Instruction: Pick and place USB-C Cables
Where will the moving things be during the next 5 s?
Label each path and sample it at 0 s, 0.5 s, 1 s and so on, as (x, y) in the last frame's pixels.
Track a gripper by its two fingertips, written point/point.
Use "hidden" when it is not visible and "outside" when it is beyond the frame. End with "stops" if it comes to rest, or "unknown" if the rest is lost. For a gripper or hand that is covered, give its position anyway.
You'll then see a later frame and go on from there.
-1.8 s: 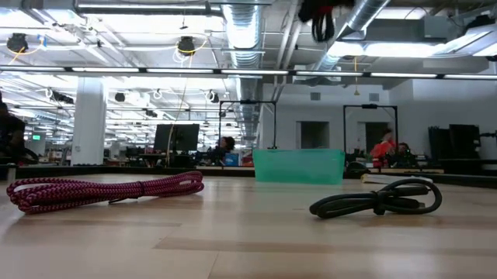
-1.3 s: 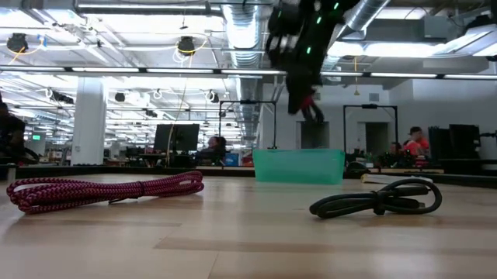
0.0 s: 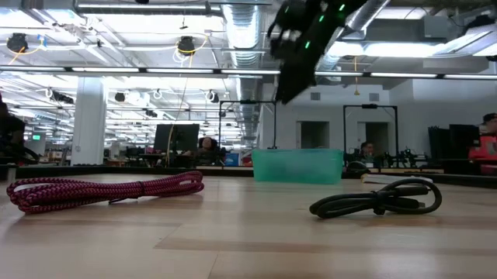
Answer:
pink braided cable: (105, 191) (105, 191) (105, 191) (105, 191) (105, 191) (105, 191) (108, 191) (113, 186) (119, 185) (124, 184) (126, 184)
robot's left gripper: outside outside (193, 48)/(191, 36) (206, 113)/(207, 108) (205, 123)/(207, 119) (188, 142)/(191, 137) (173, 143)/(175, 140) (163, 192)/(163, 193) (179, 148)/(179, 148) (156, 116)/(152, 112) (144, 195)/(129, 198)
robot's right gripper: (275, 100)/(283, 104) (330, 13)/(335, 32) outside outside outside outside outside outside outside outside outside

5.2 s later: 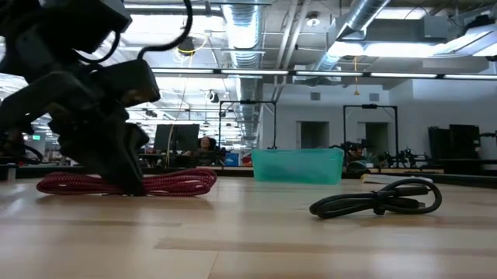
pink braided cable: (128, 184) (149, 124) (141, 52) (125, 2) (141, 4) (155, 16) (157, 19) (157, 20) (157, 23) (160, 25) (180, 36)
robot's left gripper: (139, 201)/(138, 202) (161, 150)/(161, 150) outside outside outside (174, 8)/(174, 8) (174, 10)/(174, 9) (174, 11)/(174, 10) (175, 15)/(175, 14) (176, 21)/(176, 20) (178, 46)/(175, 28)
robot's right gripper: outside outside outside outside outside/(245, 7) outside/(210, 16) outside/(191, 5) outside/(189, 6) outside (187, 1)/(187, 1) (196, 15)/(196, 15)

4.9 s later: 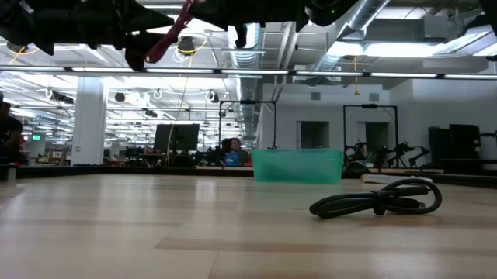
pink braided cable: (171, 33) (217, 48) (259, 85) (301, 122) (299, 139) (299, 163) (299, 168) stops
robot's left gripper: (178, 39)/(175, 24) (174, 71)/(173, 52) (168, 86)/(169, 69) (167, 88)/(169, 72) (166, 91)/(168, 75) (166, 96)/(169, 81) (167, 95)/(170, 79) (169, 91)/(170, 72) (170, 87)/(169, 67) (169, 80)/(166, 56) (175, 66)/(168, 37)
robot's right gripper: (193, 11)/(193, 11) (224, 24)/(224, 24) (260, 79)/(260, 79) (287, 101)/(287, 101) (286, 124)/(286, 124) (283, 144)/(286, 143) (275, 98)/(284, 100) (281, 24)/(287, 35) outside outside outside

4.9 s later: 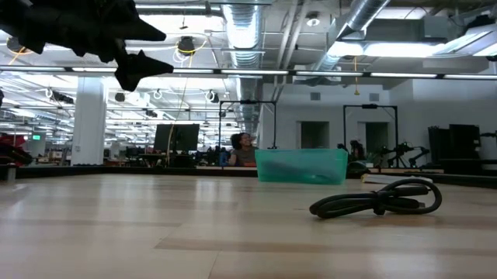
black cable with black tie: (377, 200) (377, 200) (377, 200) (377, 200) (377, 200) (376, 199) (372, 197) (349, 184) (317, 141) hidden hidden
robot's left gripper: (172, 69)/(165, 41) (193, 72)/(185, 38) (240, 80)/(237, 47) (287, 98)/(287, 62) (298, 126)/(312, 103) (357, 164)/(405, 163) (362, 215)/(385, 222) (369, 236)/(370, 236) (313, 147)/(313, 147) outside outside

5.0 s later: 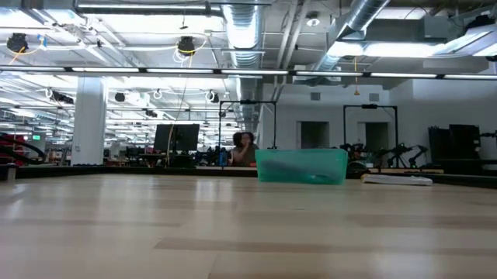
black cable with black tie: hidden hidden hidden hidden hidden hidden hidden hidden (310, 117) (312, 135) (311, 142)
robot's right gripper: outside outside outside outside outside outside outside (306, 13)/(307, 15) (290, 111)/(291, 112) (293, 129)/(294, 129) (292, 136)/(293, 136)

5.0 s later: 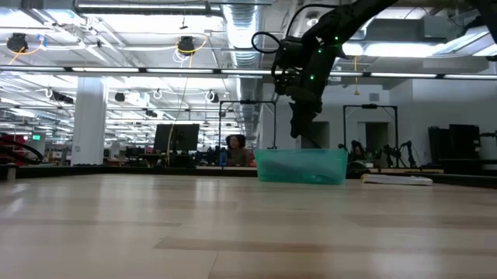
black cable with black tie: (311, 142) (308, 158) (306, 168) stops
robot's left gripper: outside (228, 26)/(236, 3) (221, 88)/(226, 67) outside outside (182, 28)/(179, 12) (176, 63)/(173, 49) (157, 93)/(159, 83) (137, 95)/(139, 86) (131, 101)/(133, 94) (127, 105)/(132, 97)
robot's right gripper: (292, 136)/(293, 136) (299, 119)/(307, 123) (294, 8)/(302, 22) outside outside outside outside (411, 9)/(409, 17) (399, 57)/(400, 64) (389, 82)/(391, 88) (389, 84)/(391, 89)

